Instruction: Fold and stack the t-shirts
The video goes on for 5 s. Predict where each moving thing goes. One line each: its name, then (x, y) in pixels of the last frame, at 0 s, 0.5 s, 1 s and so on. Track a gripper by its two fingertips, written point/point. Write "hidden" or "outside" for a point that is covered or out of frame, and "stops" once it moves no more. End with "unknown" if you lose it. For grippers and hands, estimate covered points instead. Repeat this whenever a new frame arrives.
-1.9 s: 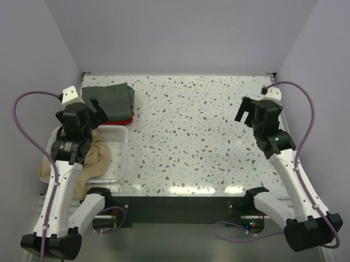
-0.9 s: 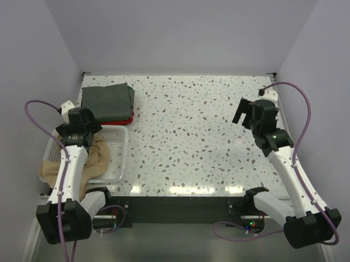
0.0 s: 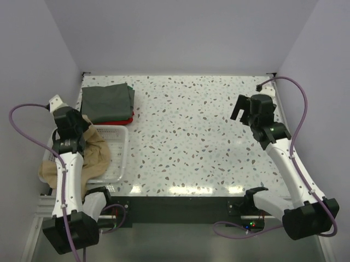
tan t-shirt: (79, 158) (95, 129) (109, 92) (147, 95) (188, 110) (196, 114) stops
robot's left gripper: (82, 120)/(82, 120) (85, 77)/(85, 77) (83, 18)/(83, 18) outside (182, 24)/(184, 25) (171, 95)/(181, 92) (190, 115)/(200, 116) (199, 134)/(207, 137) (198, 135)/(205, 138) (199, 134)/(203, 137) (201, 134)/(201, 134)
robot's right gripper: (235, 111)/(256, 117) (228, 105)/(247, 111) (227, 104)/(246, 111) (231, 104)/(251, 111) (239, 109)/(260, 116) (232, 133)/(252, 139) (225, 145)/(243, 151) (228, 141)/(245, 148) stops

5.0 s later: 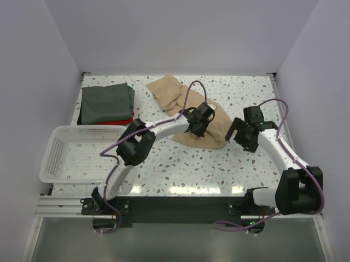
tan t-shirt: (194, 115) (194, 115) (194, 115) (194, 115) (194, 115) (194, 115) (194, 114) (194, 114) (193, 113) (191, 113) (206, 121)
robot's left gripper: (201, 134)/(201, 134) (204, 131)/(205, 132) (203, 134)/(205, 135) (202, 134)/(206, 136) (203, 134)/(203, 134) (202, 133)/(207, 135) (201, 131)/(205, 133) (200, 131)/(200, 131) (177, 105)/(177, 105) (156, 102)/(156, 102) (138, 102)/(138, 102)
robot's right gripper: (227, 140)/(243, 149) (226, 140)/(242, 149) (226, 140)/(242, 149) (226, 140)/(242, 149) (226, 140)/(242, 149) (225, 141)/(241, 149) (225, 141)/(241, 150) (225, 142)/(241, 151) (219, 142)/(232, 149) (221, 136)/(221, 136) (252, 116)/(252, 116)

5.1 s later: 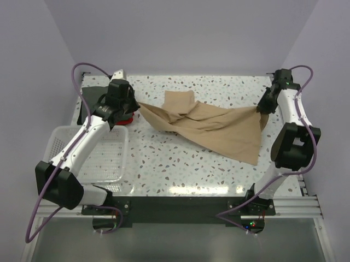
tan t-shirt: (211, 124) (209, 127) (209, 128) (202, 119) (203, 117) (206, 118) (206, 119) (206, 119) (200, 107) (217, 89) (204, 102)
robot's left gripper: (137, 103)/(137, 103) (138, 113)/(138, 113) (138, 113)/(138, 113) (140, 98)/(140, 98) (143, 92)/(143, 92) (143, 94)/(143, 94) (143, 95)/(143, 95) (143, 96)/(143, 96) (143, 77)/(143, 77) (128, 31)/(128, 31) (91, 7)/(91, 7)
robot's right gripper: (257, 111)/(259, 113) (248, 135)/(261, 141) (241, 152)/(253, 160) (239, 130)/(250, 138) (240, 132)/(252, 139) (241, 149)/(251, 155) (244, 154)/(249, 158) (247, 157)/(248, 157) (259, 118)/(259, 118) (298, 71)/(298, 71) (327, 64)/(327, 64)

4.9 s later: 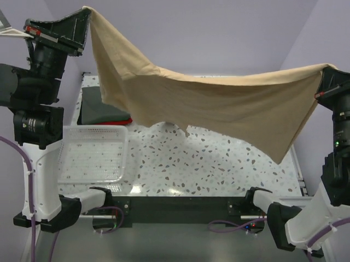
tan t-shirt: (203, 98) (206, 117) (210, 71) (200, 82) (207, 115) (224, 127) (227, 129) (225, 128) (218, 123) (212, 114) (210, 113)
robot's left gripper: (89, 7)/(89, 7) (144, 30)/(144, 30) (129, 4)/(129, 4) outside (155, 28)/(159, 27) (173, 82)/(182, 78) (194, 111)/(204, 109) (186, 123)/(196, 119) (174, 113)/(183, 109) (164, 99)/(174, 95) (160, 95)/(171, 93)
robot's right gripper: (329, 65)/(329, 65) (292, 67)/(292, 67) (307, 57)/(307, 57) outside (287, 75)/(289, 77) (264, 93)/(281, 103) (253, 119)/(270, 129) (245, 128)/(262, 137) (231, 135)/(246, 141) (220, 128)/(235, 133) (216, 114)/(231, 120)

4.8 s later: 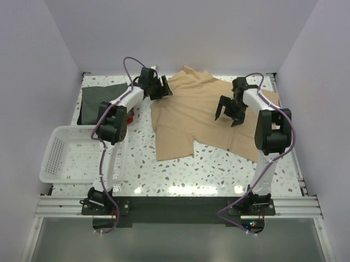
tan t-shirt: (210, 113) (211, 114) (211, 114) (211, 114) (211, 114) (211, 114) (212, 115) (212, 115) (212, 115) (211, 116) (209, 122)
robot's left gripper: (162, 97)/(172, 94) (162, 116)/(172, 116) (151, 156)/(159, 156) (153, 157)/(160, 157) (160, 155)/(160, 155) (159, 157)/(159, 157) (156, 159)/(156, 159) (156, 159)/(156, 159) (156, 158)/(156, 158) (155, 156)/(155, 156) (150, 163)/(150, 163)
robot's right gripper: (216, 120)/(231, 126) (219, 113)/(235, 120) (224, 128)/(240, 136) (228, 128)/(244, 137) (250, 143)/(265, 157) (262, 155)/(274, 167) (265, 163)/(272, 170) (269, 165)/(274, 170) (271, 165)/(271, 166) stops

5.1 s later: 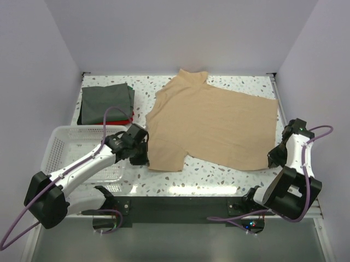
tan t-shirt: (208, 123) (208, 124) (211, 121) (211, 117) (212, 114) (212, 114) (212, 115) (211, 117) (210, 118) (210, 123) (210, 127)
robot's left gripper: (149, 164)/(149, 164) (152, 161)/(152, 161) (168, 125)/(168, 125) (175, 100)/(175, 100) (171, 94)/(171, 94) (173, 90)/(173, 90) (168, 85)/(179, 85) (159, 112)/(171, 111) (155, 122)/(167, 121) (152, 142)/(165, 141) (159, 136)/(173, 136)
robot's right gripper: (270, 167)/(270, 167) (270, 167)/(270, 167) (274, 155)/(274, 155) (275, 148)/(275, 148) (277, 144)/(277, 144) (277, 143)/(277, 143) (272, 138)/(281, 145) (248, 127)/(261, 135) (240, 143)/(252, 151) (244, 158)/(257, 168) (236, 137)/(248, 145)

